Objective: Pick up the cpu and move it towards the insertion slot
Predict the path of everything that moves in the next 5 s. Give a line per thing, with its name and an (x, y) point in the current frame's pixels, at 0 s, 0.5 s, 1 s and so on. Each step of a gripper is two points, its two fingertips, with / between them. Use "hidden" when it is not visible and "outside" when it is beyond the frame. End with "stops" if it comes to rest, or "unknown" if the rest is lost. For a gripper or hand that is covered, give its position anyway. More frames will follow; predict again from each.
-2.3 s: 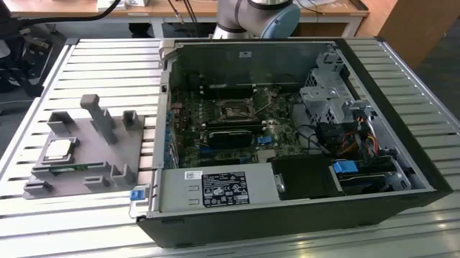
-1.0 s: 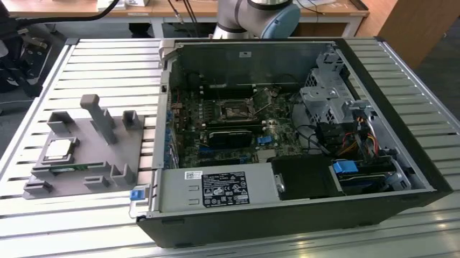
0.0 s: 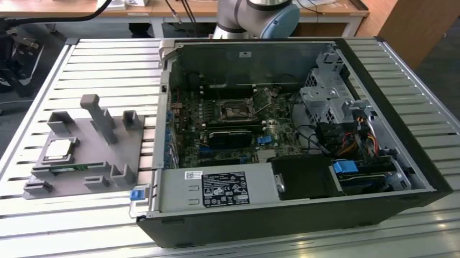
gripper: (27, 93)/(27, 93) (23, 93)/(23, 93) (18, 94)/(18, 94) (14, 95)/(13, 95) (15, 97)/(9, 97) (22, 97)/(1, 98) (29, 97)/outside (34, 100)/outside (37, 103)/outside (39, 106)/(2, 108) (41, 109)/(4, 111)

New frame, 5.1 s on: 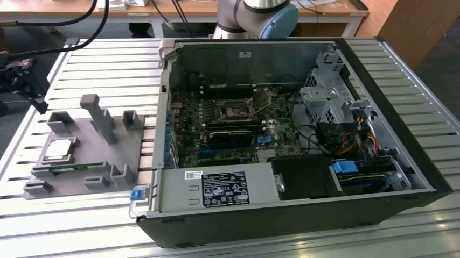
gripper: (42, 110)/(4, 112) (43, 112)/(6, 115) (44, 115)/(7, 118) (46, 118)/(9, 121) (47, 120)/(12, 123) (48, 122)/(13, 125) (50, 124)/(15, 127) (51, 126)/(16, 129) (52, 127)/(17, 131) (53, 129)/(19, 132) (54, 130)/(20, 133)

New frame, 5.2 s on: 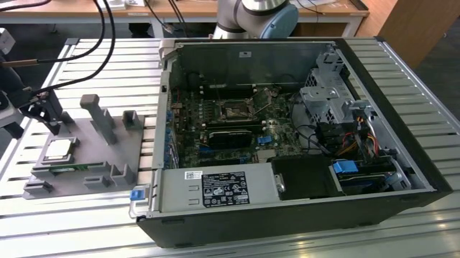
gripper: (55, 131)/(21, 134) (57, 133)/(23, 136) (58, 135)/(25, 138) (59, 136)/(27, 140) (61, 138)/(28, 141) (62, 140)/(30, 143) (64, 141)/(32, 145) (66, 143)/(34, 146) (68, 145)/(35, 148) stops

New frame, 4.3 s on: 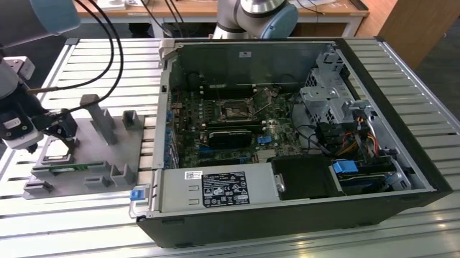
gripper: (70, 145)/(36, 149) (71, 145)/(37, 149) (72, 146)/(38, 149) (71, 147)/(40, 150) (71, 147)/(42, 150) (70, 147)/(44, 150) stops

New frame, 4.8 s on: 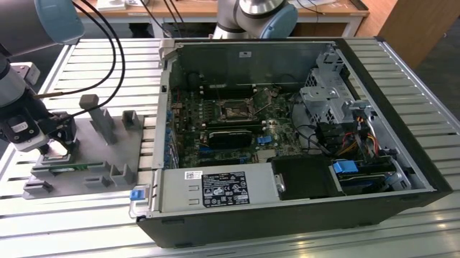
silver CPU chip: (58, 149) (58, 148) (57, 147) (56, 146) (55, 145) (54, 144) (53, 143) (52, 142) (51, 141) stops
gripper: (69, 148)/(47, 151) (68, 148)/(47, 150) (67, 147)/(45, 149) (67, 146)/(45, 148) (66, 145)/(44, 148) (65, 144)/(43, 146) (64, 143)/(42, 145) (63, 142)/(41, 144) (62, 141)/(40, 144) stops

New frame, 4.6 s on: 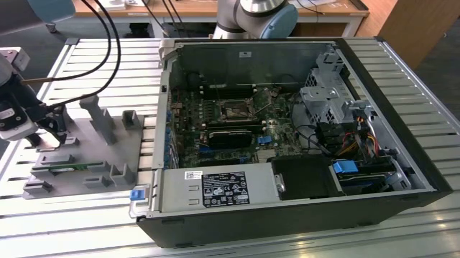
silver CPU chip: (50, 139) (49, 138) (48, 137) (47, 136) (45, 135) (45, 134) (44, 133) (43, 132) (42, 131) stops
gripper: (61, 140)/(38, 142) (60, 139)/(37, 141) (59, 137)/(36, 140) (58, 136)/(35, 139) (57, 135)/(34, 137) (56, 134)/(33, 137) (55, 133)/(32, 136) (55, 132)/(31, 135) (54, 131)/(30, 133) stops

